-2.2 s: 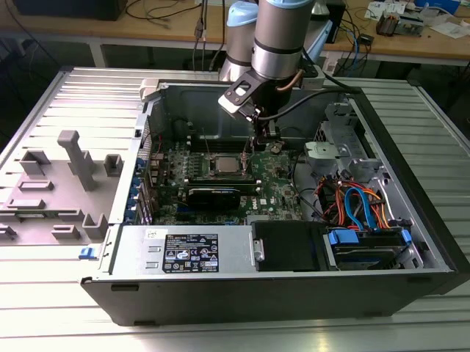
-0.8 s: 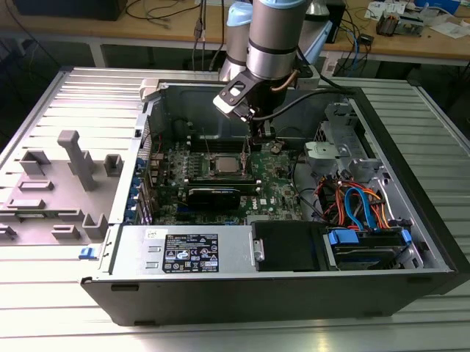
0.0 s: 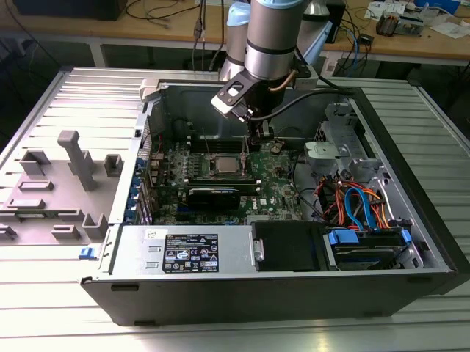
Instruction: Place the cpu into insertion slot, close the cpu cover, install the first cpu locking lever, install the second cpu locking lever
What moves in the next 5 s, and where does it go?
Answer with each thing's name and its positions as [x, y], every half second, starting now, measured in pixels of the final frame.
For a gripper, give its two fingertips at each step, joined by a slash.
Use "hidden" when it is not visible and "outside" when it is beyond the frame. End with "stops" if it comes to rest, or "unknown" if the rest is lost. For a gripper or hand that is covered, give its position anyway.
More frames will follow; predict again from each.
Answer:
silver CPU socket cover: [244, 154] [237, 158] [227, 164] stops
gripper: [253, 150]/[253, 149] [252, 150]/[252, 150] [252, 150]/[252, 150] [252, 150]/[252, 150] [249, 150]/[249, 150] [241, 151]/[241, 150] [235, 151]/[235, 151] [235, 151]/[235, 151] [235, 151]/[235, 151] [234, 151]/[234, 151] [229, 151]/[229, 151]

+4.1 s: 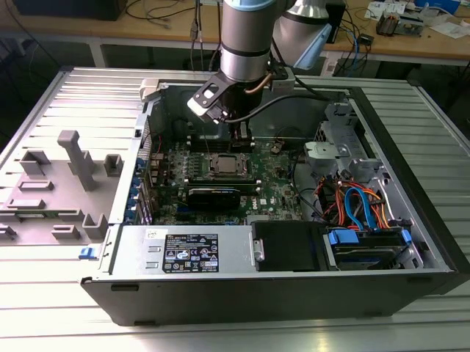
gripper: [235, 151]/[235, 151] [234, 151]/[234, 151] [228, 151]/[228, 151] [226, 152]/[226, 152] [221, 155]/[221, 155] [219, 156]/[219, 156] [219, 157]/[219, 156] [219, 157]/[219, 156] [219, 157]/[219, 157] [219, 159]/[219, 159] [217, 161]/[217, 161]

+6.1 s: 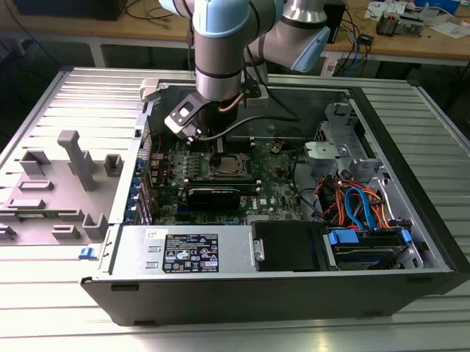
gripper: [215, 163]/[215, 163] [215, 163]/[215, 163] [215, 162]/[215, 162] [220, 162]/[220, 162] [226, 163]/[226, 162] [226, 163]/[226, 162] [226, 163]/[226, 162] [227, 162]/[227, 162] [227, 160]/[227, 160] stops

